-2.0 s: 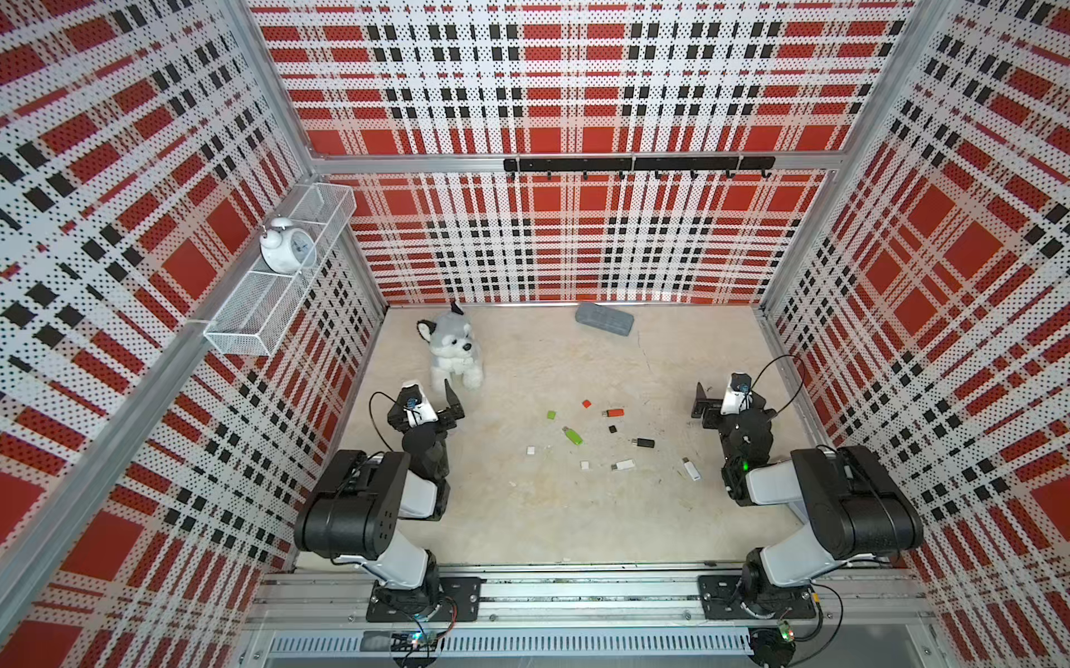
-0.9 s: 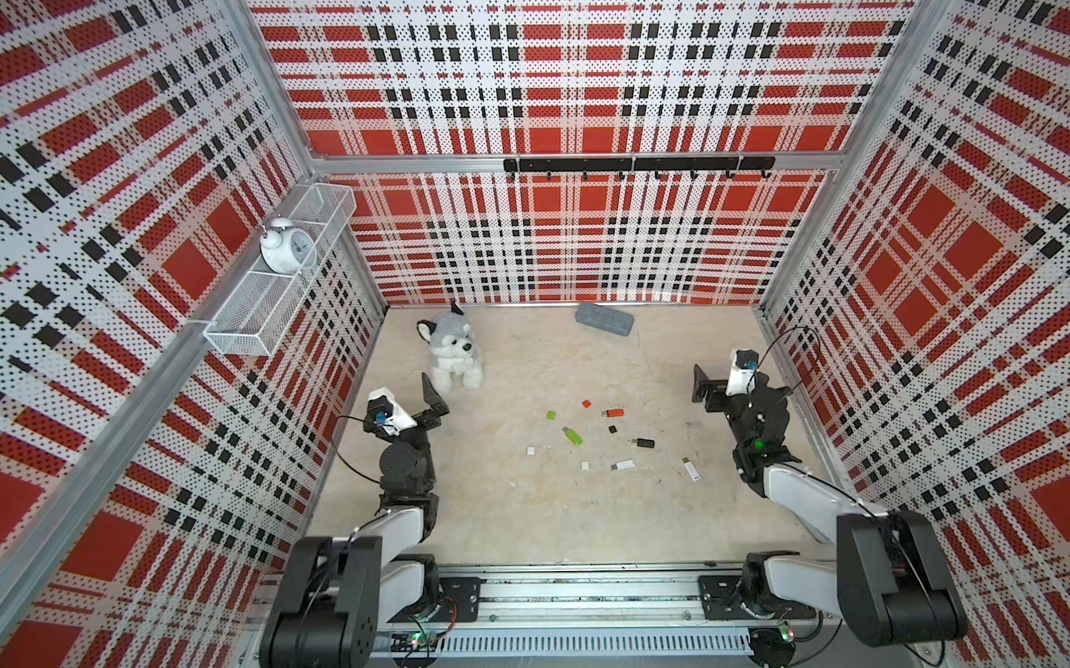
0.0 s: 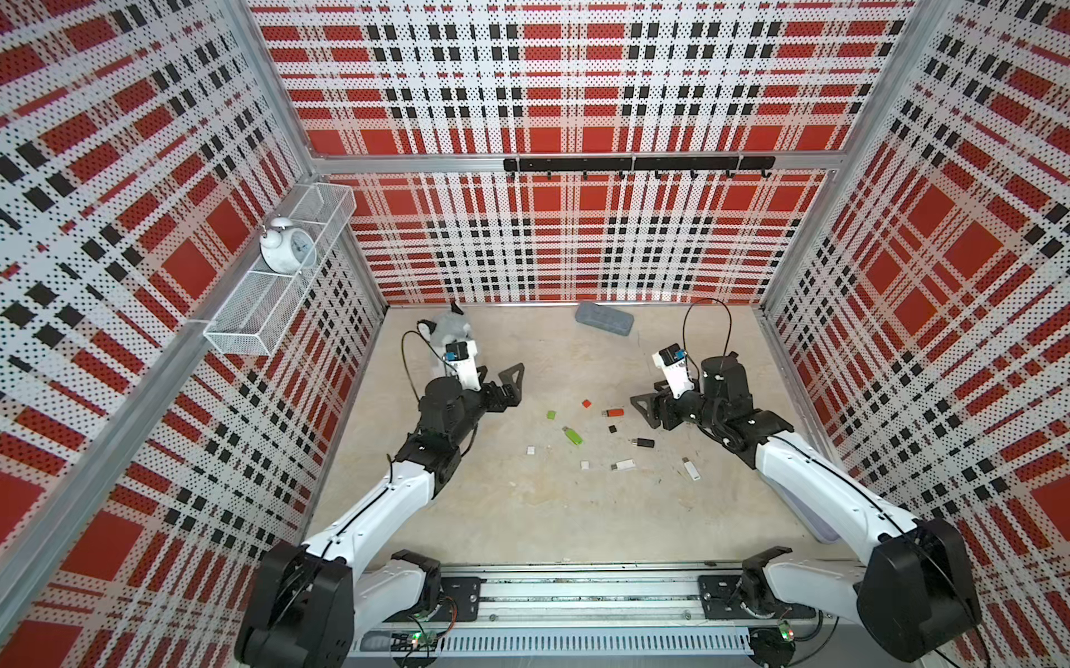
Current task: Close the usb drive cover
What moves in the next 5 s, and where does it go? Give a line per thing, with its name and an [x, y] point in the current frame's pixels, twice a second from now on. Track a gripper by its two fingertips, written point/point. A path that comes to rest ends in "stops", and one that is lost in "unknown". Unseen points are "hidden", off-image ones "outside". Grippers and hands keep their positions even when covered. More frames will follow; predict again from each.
robot's left gripper: [484, 368]/[520, 366] [489, 387]/[527, 384] [486, 399]/[523, 396] [472, 406]/[508, 397] [473, 400]/[510, 391] [474, 399]/[510, 388] [475, 400]/[511, 389] [477, 401]/[512, 391] [477, 402]/[512, 391] [494, 400]/[526, 393] [540, 393]/[560, 394]
robot's right gripper: [634, 400]/[657, 386] [613, 427]/[636, 406] [606, 445]/[618, 422] [575, 438]/[586, 421] [565, 433]/[577, 418] [544, 416]/[553, 400] [551, 419]/[559, 404] [549, 420]/[555, 407] [549, 417]/[552, 411] [561, 423]/[563, 415] [567, 415]/[568, 405]

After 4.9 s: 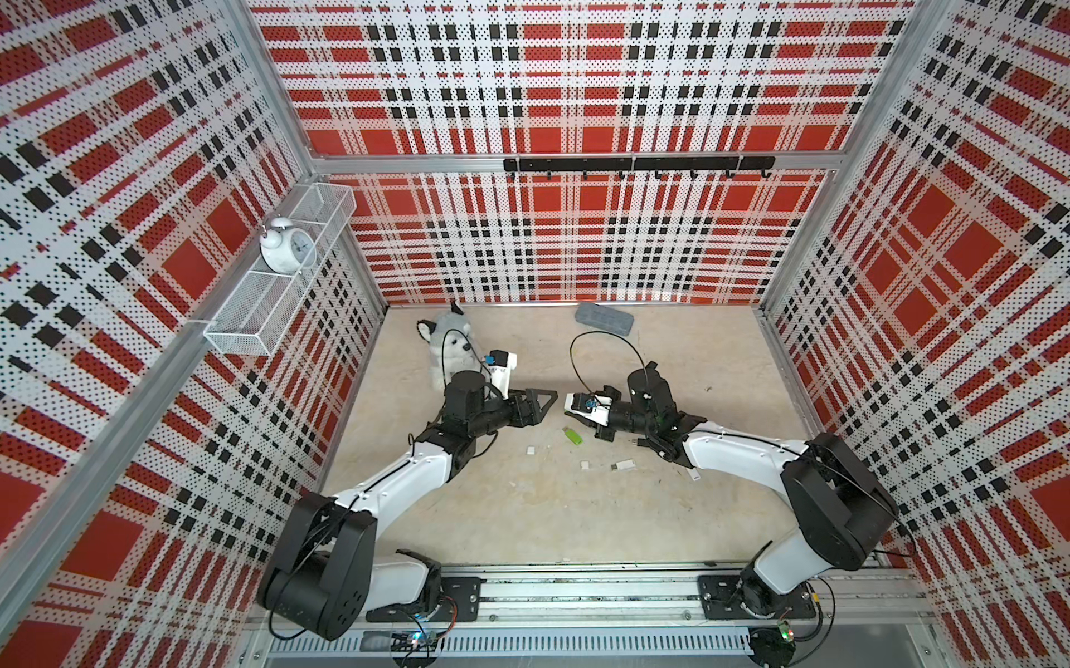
robot's left gripper: [532, 394]/[555, 395] [554, 403]/[567, 404] [564, 404]/[570, 404] stops

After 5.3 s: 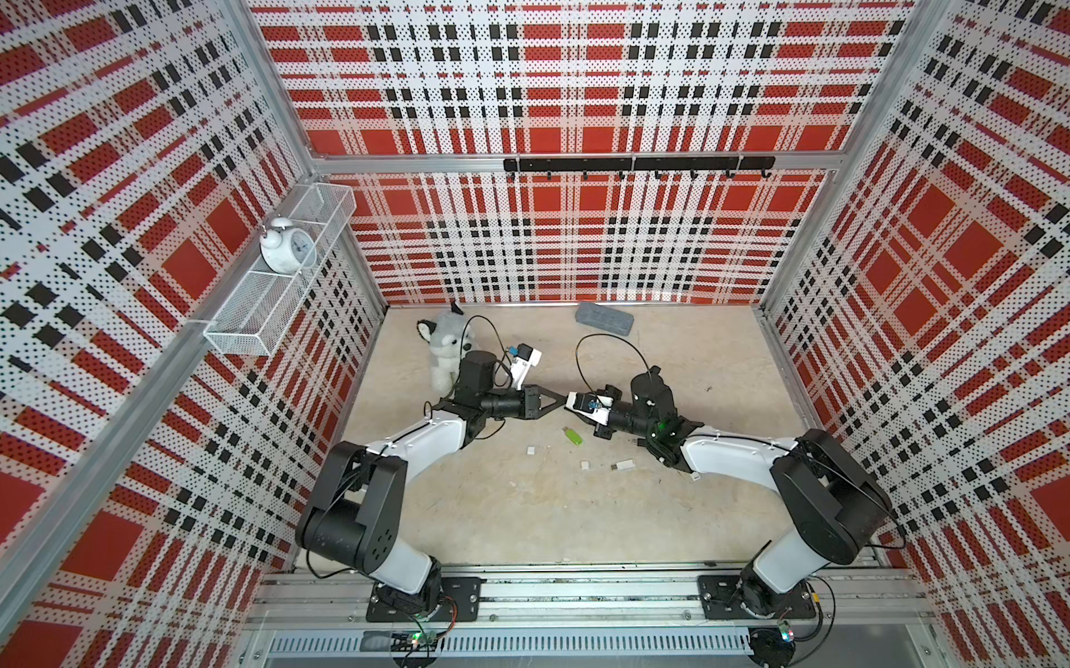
green USB cap: [565, 401] [545, 386] [524, 370] [517, 369] [516, 369] [515, 369] [515, 369] [524, 371] [529, 371] [528, 372] [543, 377]
green USB drive: [572, 436] [572, 436] [572, 436] [572, 436] [572, 436] [572, 435] [572, 434] [586, 423] [592, 412] stops
robot's left gripper: [564, 401]/[565, 401] [540, 381]/[542, 381] [519, 368]/[521, 368] [516, 369]/[518, 369] [513, 370]/[515, 370] [513, 370]/[515, 370] [513, 370]/[515, 370] [525, 372]/[527, 373] [528, 371]/[530, 371] [521, 374]/[523, 375] [541, 377]/[543, 378]
robot's right gripper: [565, 408]/[568, 399] [580, 416]/[589, 398] [577, 435]/[588, 425] [571, 441]/[583, 429] [574, 440]/[582, 431] [573, 438]/[580, 431] [574, 437]/[579, 432] [586, 418]/[590, 412] [593, 421]/[597, 413] [590, 421]/[593, 413] [596, 412]/[598, 404]

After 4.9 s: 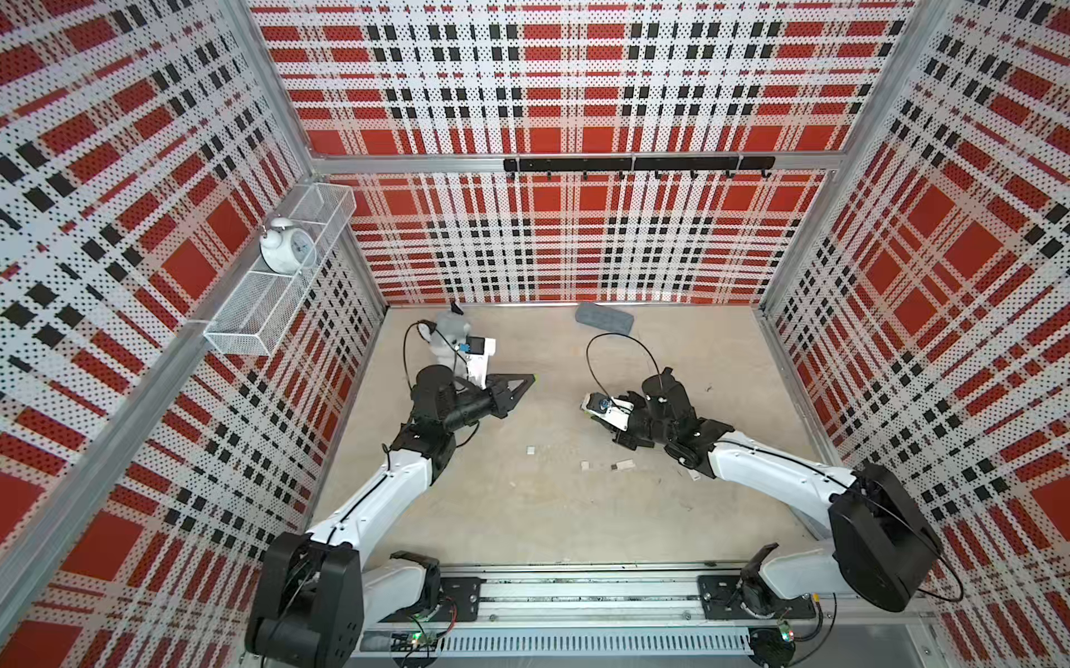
green USB cap: [533, 377] [563, 377] [572, 381] stops
green USB drive: [594, 411] [594, 397] [590, 389] stops
robot's left gripper: [531, 378]/[533, 378] [561, 378]/[563, 379] [570, 382]/[572, 383] stops
robot's right gripper: [594, 417]/[596, 409] [601, 406]/[603, 397] [597, 396]/[599, 387] stops

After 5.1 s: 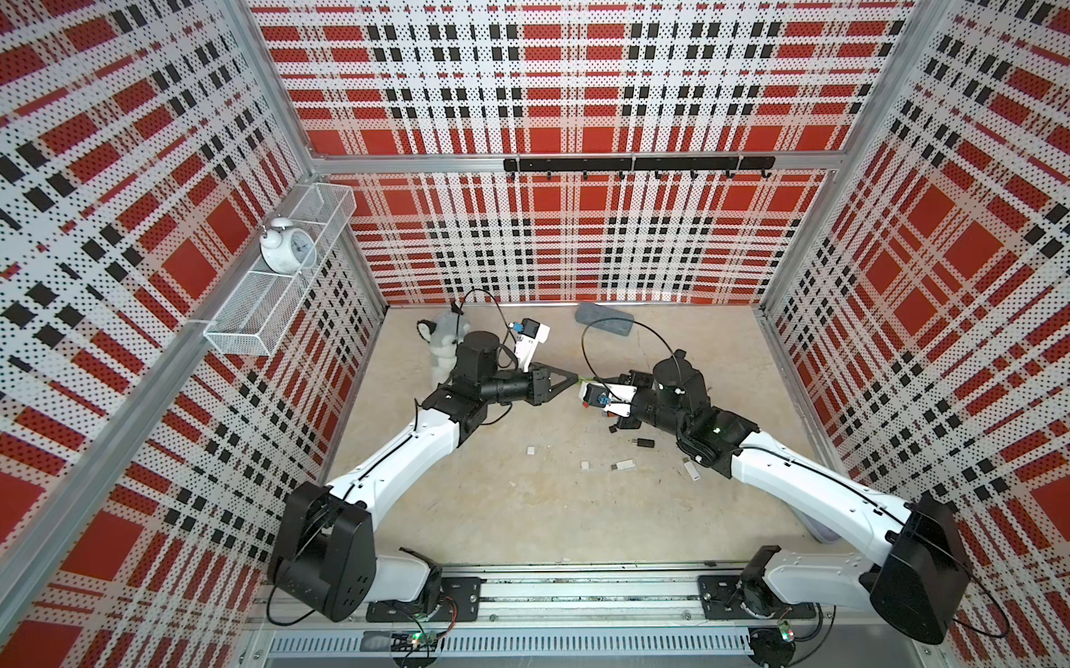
green USB cap: [578, 377] [578, 376] [578, 373] [579, 373] [580, 373] [580, 372] [579, 375] [572, 381] [548, 391] stops
green USB drive: [587, 382] [587, 381] [588, 378] [588, 378] [588, 378] [588, 377] [586, 380] [579, 386] [555, 395] stops
robot's left gripper: [576, 379]/[578, 379] [574, 376]/[576, 377] [576, 376]/[578, 377] [578, 374]/[580, 375] [578, 374]/[580, 374] [580, 374]/[582, 375] [566, 363]/[576, 367] [494, 359]/[523, 363] [445, 370]/[484, 361] [427, 382]/[462, 369] [439, 382]/[472, 371]
robot's right gripper: [592, 389]/[595, 381] [591, 387]/[593, 378] [591, 388]/[594, 379] [590, 384]/[593, 375] [589, 384]/[592, 375] [590, 384]/[593, 375] [589, 387]/[592, 378] [579, 396]/[583, 389] [556, 402]/[560, 397] [551, 406]/[555, 401] [549, 411]/[560, 398]

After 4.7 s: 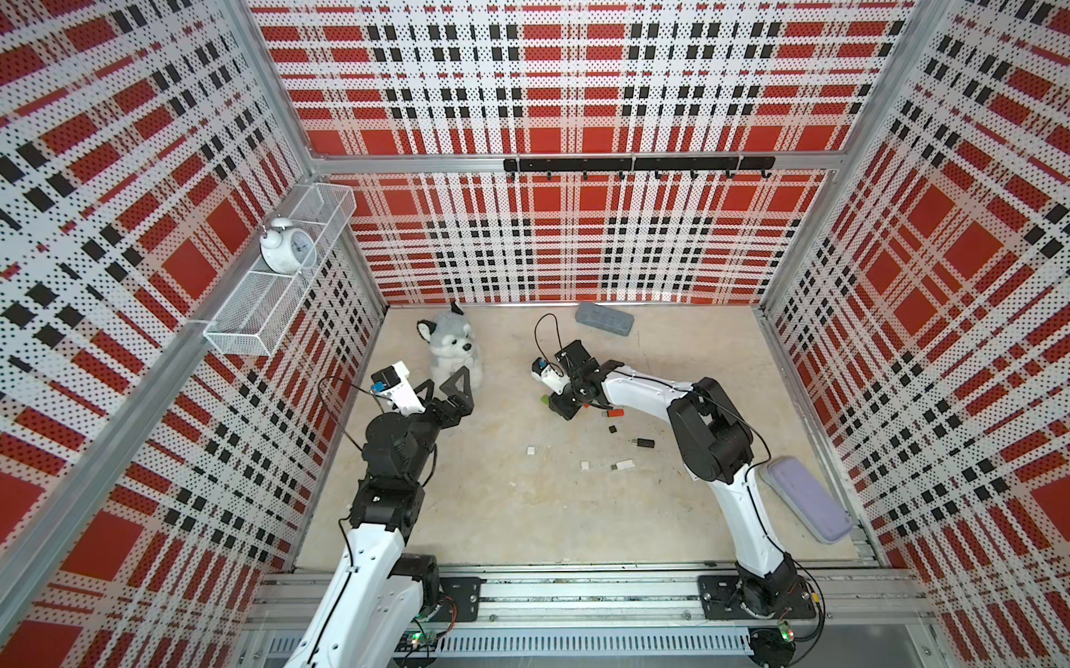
robot's left gripper: [431, 381]/[465, 369] [441, 382]/[473, 372] [449, 383]/[480, 375] [481, 400]/[513, 394] [496, 391]/[529, 387] [494, 385]/[527, 381] [491, 381]/[524, 378] [489, 380]/[522, 377] stops
robot's right gripper: [551, 407]/[557, 400] [551, 417]/[564, 400] [559, 403]/[577, 383] [588, 389]/[604, 373] [592, 388]/[604, 374] [596, 393]/[605, 379] [594, 398]/[602, 385] [591, 401]/[600, 388] [588, 407]/[597, 393] [589, 414]/[597, 401] [588, 420]/[593, 401]

